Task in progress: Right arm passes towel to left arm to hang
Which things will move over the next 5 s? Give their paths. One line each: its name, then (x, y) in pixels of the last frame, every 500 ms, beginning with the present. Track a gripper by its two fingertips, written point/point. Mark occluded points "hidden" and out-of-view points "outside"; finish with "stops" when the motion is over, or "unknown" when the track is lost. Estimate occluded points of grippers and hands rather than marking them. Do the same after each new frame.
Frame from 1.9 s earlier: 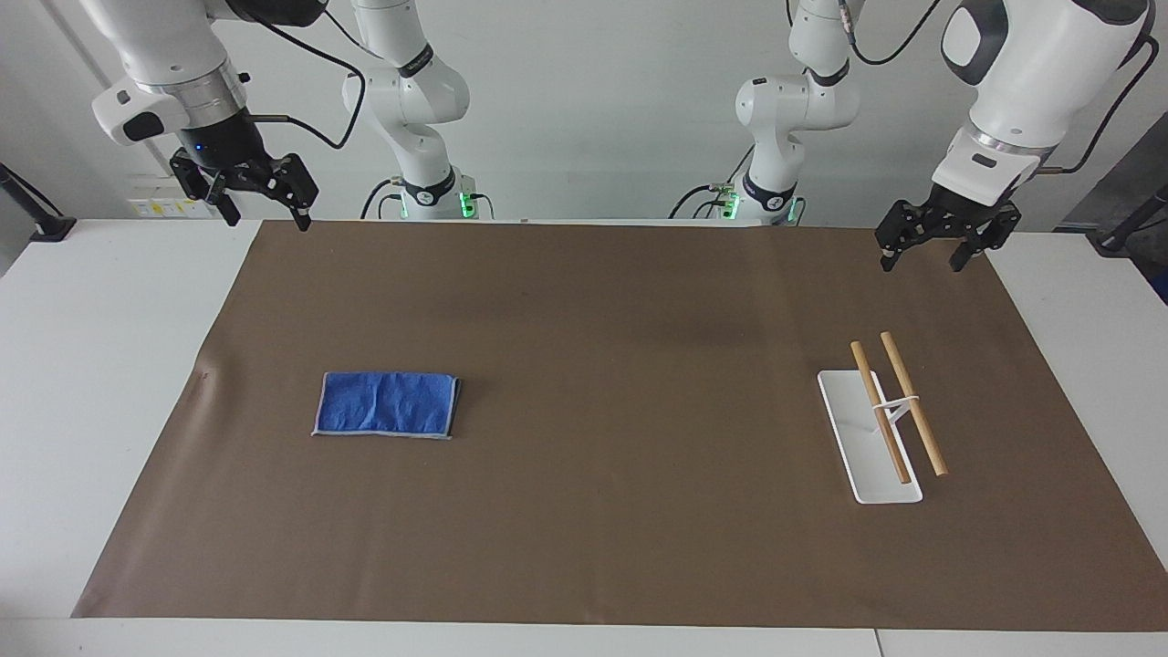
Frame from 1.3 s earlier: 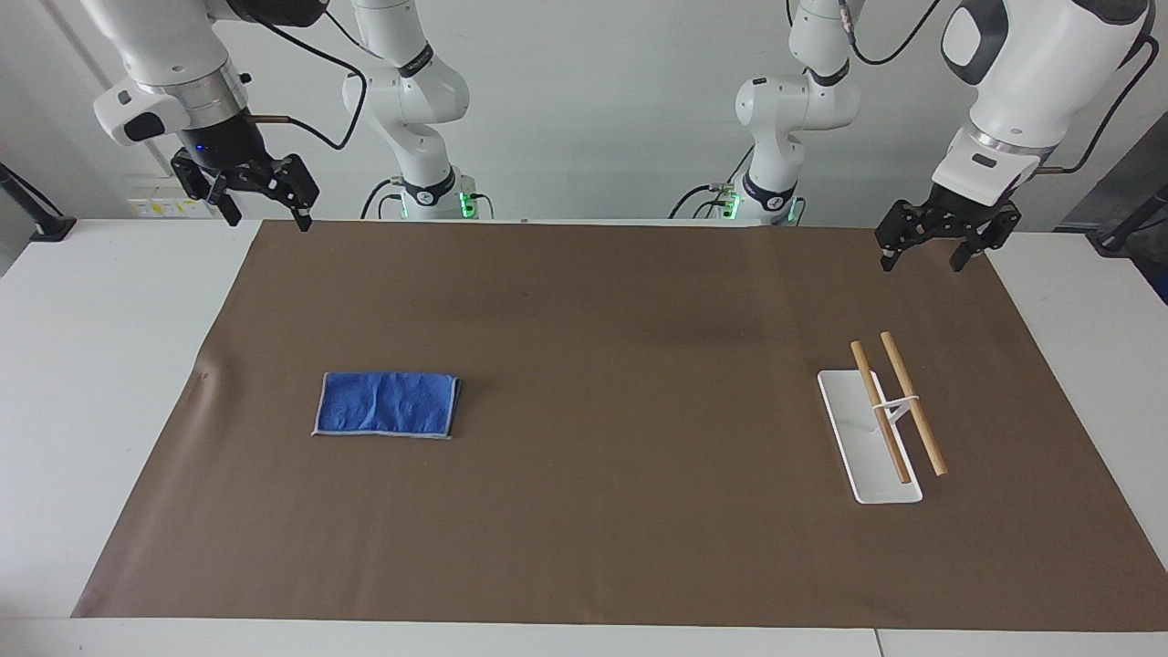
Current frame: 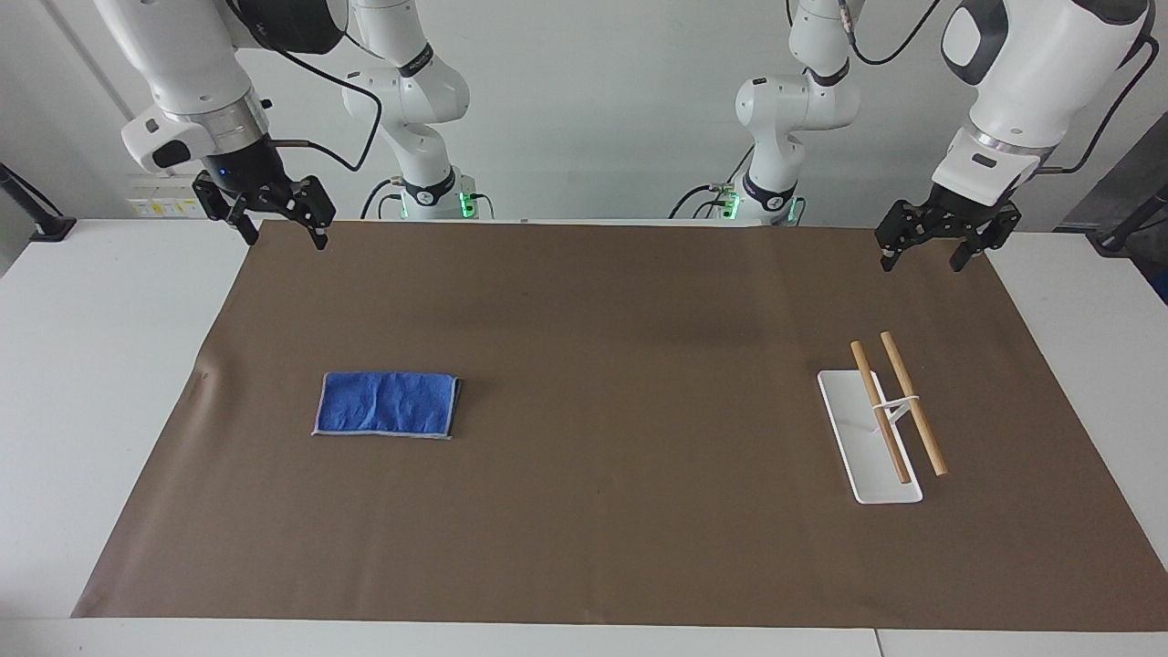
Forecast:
blue towel: (385, 405) (385, 405) (385, 405) (385, 405) (388, 406) (404, 411) (427, 408) (487, 387) (574, 348) (658, 299) (689, 282)
robot's left gripper: (890, 267)/(954, 266) (890, 267)/(954, 266) (890, 267)/(954, 266) (890, 267)/(954, 266) (890, 267)/(954, 266) (890, 267)/(954, 266) (890, 267)/(954, 266) (890, 267)/(954, 266) (887, 267)/(951, 267) (872, 267)/(937, 272) (826, 282)/(871, 278)
robot's right gripper: (256, 240)/(320, 244) (321, 341)/(379, 341) (356, 398)/(406, 397) (352, 404)/(400, 401) (360, 406)/(395, 404) (385, 408)/(387, 408) (394, 391)/(397, 391) (474, 372)/(476, 371) (556, 337)/(557, 336) (655, 278)/(656, 277) (693, 261)/(693, 260)

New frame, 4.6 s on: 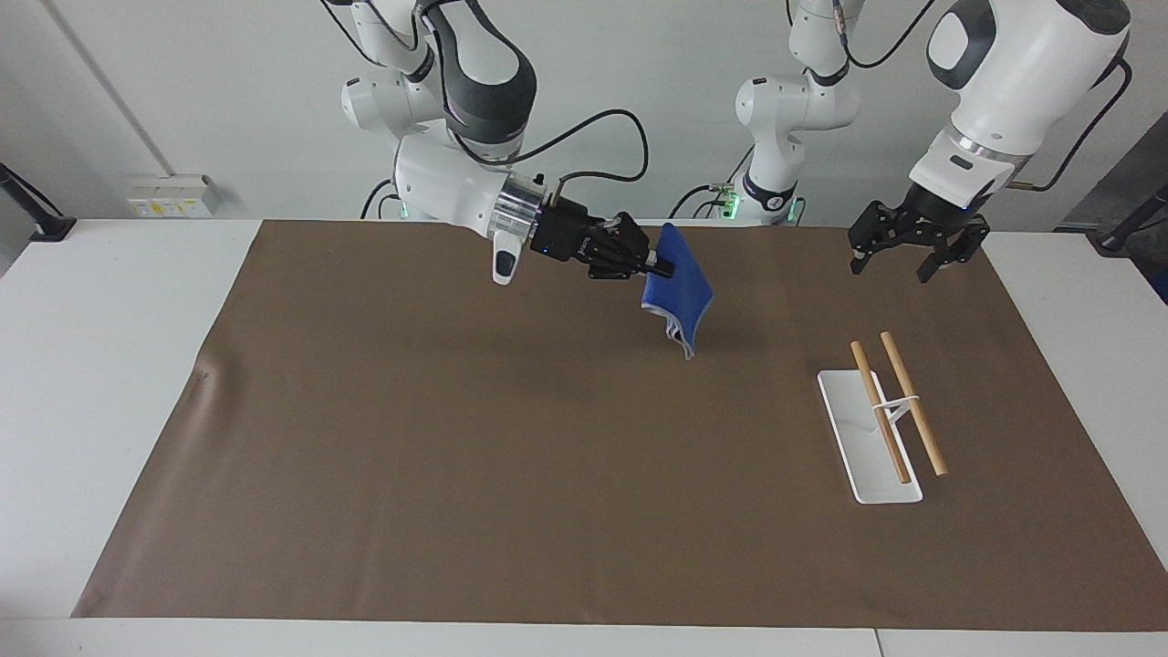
blue towel: (679, 287) (692, 281) (700, 277) (698, 276) (692, 276) (693, 275) (698, 273) (698, 273) (697, 274) (699, 278) (710, 298)
robot's left gripper: (858, 271)/(919, 278) (816, 285)/(853, 276) (785, 301)/(791, 272) (765, 309)/(748, 270) (743, 317)/(720, 278) (758, 316)/(734, 275) (740, 307)/(720, 266) (735, 305)/(714, 267) (716, 294)/(713, 289) (719, 293)/(719, 293) (729, 297)/(728, 296)
robot's right gripper: (672, 271)/(673, 270) (691, 262)/(692, 261) (693, 261)/(694, 260) (693, 261)/(694, 260) (693, 261)/(694, 260) (692, 263)/(693, 262) (693, 261)/(694, 260) (692, 262)/(692, 262) (691, 263)/(691, 263) (690, 264)/(691, 263) (661, 296)/(672, 284)

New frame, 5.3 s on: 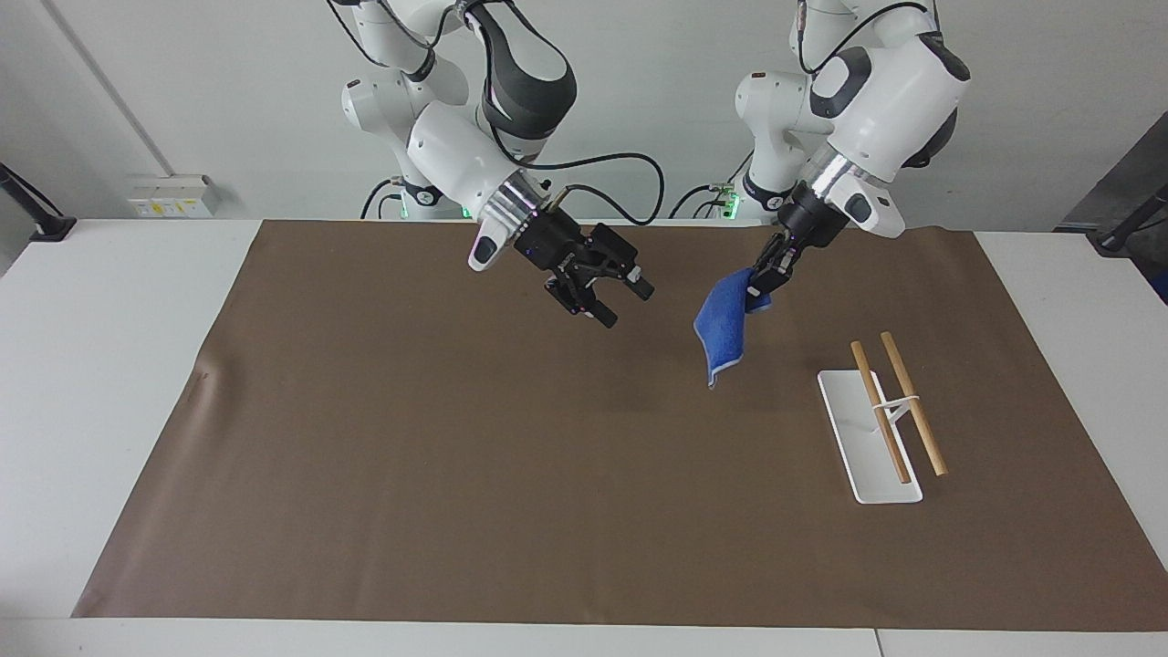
blue towel: (726, 321) (768, 352) (820, 375) (867, 387) (903, 391) (909, 391) (907, 390) (908, 388) (905, 387) (885, 391) (876, 394)
robot's left gripper: (742, 305)/(742, 304) (783, 341)/(783, 341) (840, 379)/(841, 379) (909, 383)/(910, 383) (943, 387)/(943, 386) (962, 384)/(962, 383) (958, 382)/(958, 381) (967, 380)/(967, 379) (970, 378)/(970, 377) (976, 385)/(971, 361) (980, 385)/(972, 353)
robot's right gripper: (614, 323)/(647, 298) (525, 365)/(576, 341) (427, 364)/(485, 348) (316, 306)/(383, 305) (255, 244)/(321, 249) (257, 236)/(319, 243) (256, 229)/(317, 236) stops

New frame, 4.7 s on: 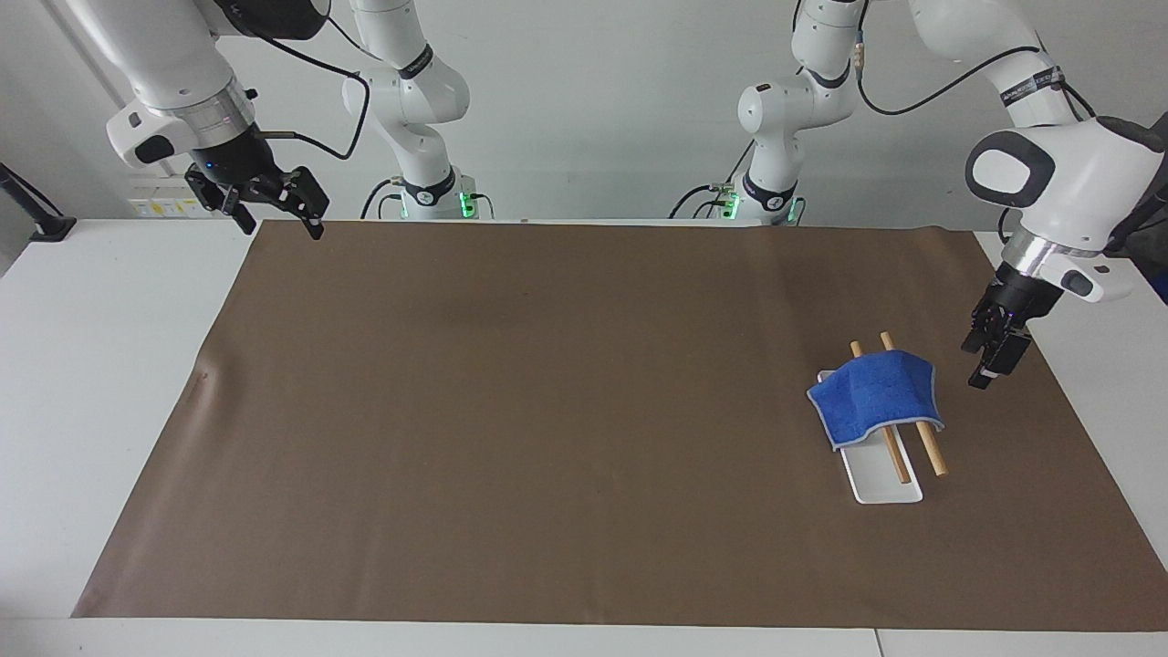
robot's left gripper: (980, 386)/(972, 354) (978, 379)/(971, 347) (905, 335)/(914, 307) (855, 318)/(886, 295) (872, 297)/(925, 290) (892, 274)/(952, 268) (893, 269)/(953, 263) (888, 270)/(948, 265) (898, 269)/(959, 266) (901, 269)/(962, 266) (906, 268)/(970, 266)

